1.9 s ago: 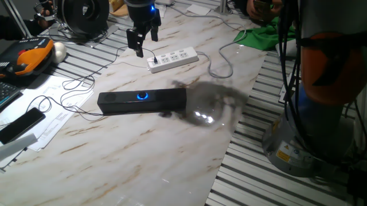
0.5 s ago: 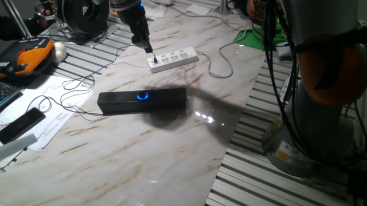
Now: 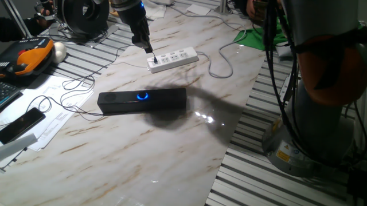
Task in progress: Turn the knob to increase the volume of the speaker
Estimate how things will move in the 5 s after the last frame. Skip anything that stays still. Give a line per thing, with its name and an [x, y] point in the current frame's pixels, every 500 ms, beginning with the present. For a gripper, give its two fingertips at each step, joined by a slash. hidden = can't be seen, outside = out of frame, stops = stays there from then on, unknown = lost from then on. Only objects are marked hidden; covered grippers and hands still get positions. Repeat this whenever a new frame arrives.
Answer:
gripper: [150, 50]/[150, 50] [150, 51]/[150, 51] [150, 50]/[150, 50] [150, 50]/[150, 50] [145, 57]/[146, 56] [142, 69]/[146, 64] [141, 72]/[144, 67] [142, 76]/[144, 71] [143, 79]/[146, 74] stops

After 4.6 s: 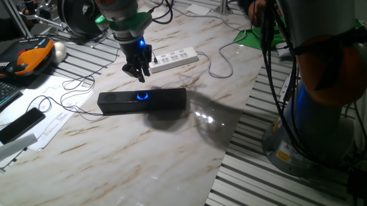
gripper: [143, 80]/[147, 75] [143, 81]/[147, 75] [143, 81]/[146, 75] [143, 81]/[146, 75] [144, 81]/[146, 75] [136, 85]/[139, 79] [135, 95]/[136, 85] [139, 96]/[140, 87] [140, 96]/[141, 87] [141, 97]/[142, 89] [141, 96]/[142, 91]

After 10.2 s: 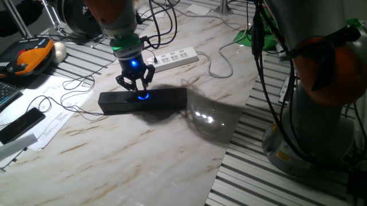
gripper: [139, 95]/[145, 93] [139, 95]/[145, 93] [139, 95]/[145, 95] [139, 96]/[145, 95] [139, 96]/[145, 96] [138, 96]/[144, 97] [138, 96]/[142, 97] [138, 96]/[142, 97] [133, 94]/[144, 95] stops

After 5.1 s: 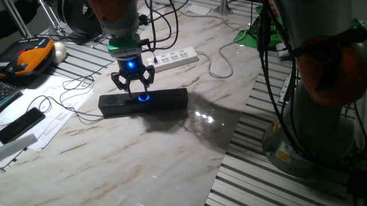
gripper: [131, 95]/[145, 93] [131, 95]/[144, 91] [130, 95]/[143, 89] [130, 95]/[142, 88] [131, 95]/[141, 87] stops

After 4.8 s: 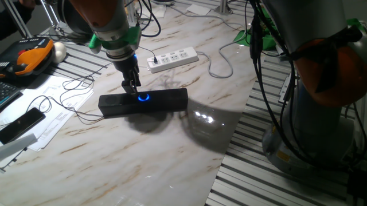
gripper: [136, 95]/[138, 85] [137, 93]/[138, 88] [139, 92]/[141, 86] [140, 92]/[141, 87] [139, 93]/[140, 88] [140, 94]/[141, 88] [142, 95]/[143, 90] [142, 96]/[143, 90] [142, 98]/[143, 89] stops

